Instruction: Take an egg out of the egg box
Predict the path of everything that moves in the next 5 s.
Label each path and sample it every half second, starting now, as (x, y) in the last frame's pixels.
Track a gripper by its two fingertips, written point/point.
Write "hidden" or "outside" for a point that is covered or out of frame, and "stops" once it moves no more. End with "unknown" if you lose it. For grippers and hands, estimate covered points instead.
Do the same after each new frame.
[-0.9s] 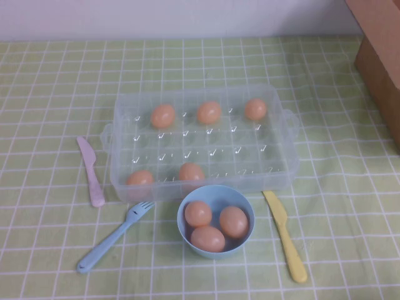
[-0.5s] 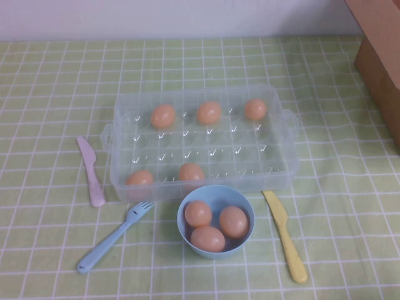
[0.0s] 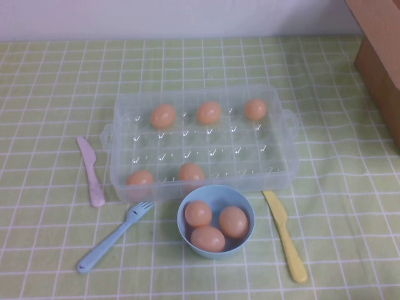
robot's left gripper: outside outside (22, 216)/(22, 216) (74, 143)/(74, 143) (125, 131)/(125, 131) (141, 114)/(144, 116) (148, 104)/(177, 117) (154, 108)/(182, 120) (154, 111)/(180, 123) (159, 111)/(175, 118) (159, 114)/(175, 122)

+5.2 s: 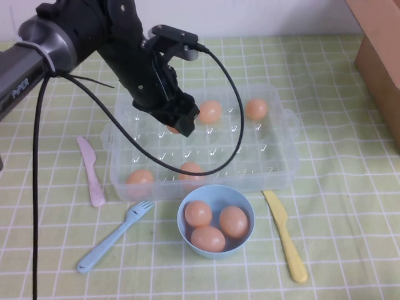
brown egg: (177, 122) hidden hidden (212, 202) (214, 199) stops
robot's left gripper: (172, 122)/(188, 131) (201, 187)/(214, 202) (201, 190)/(215, 205) (203, 203)/(216, 219) (199, 190)/(216, 210) (205, 159)/(209, 164) (163, 161)/(164, 161) (96, 217)/(96, 217) (37, 271)/(37, 272) (1, 263)/(1, 264) outside

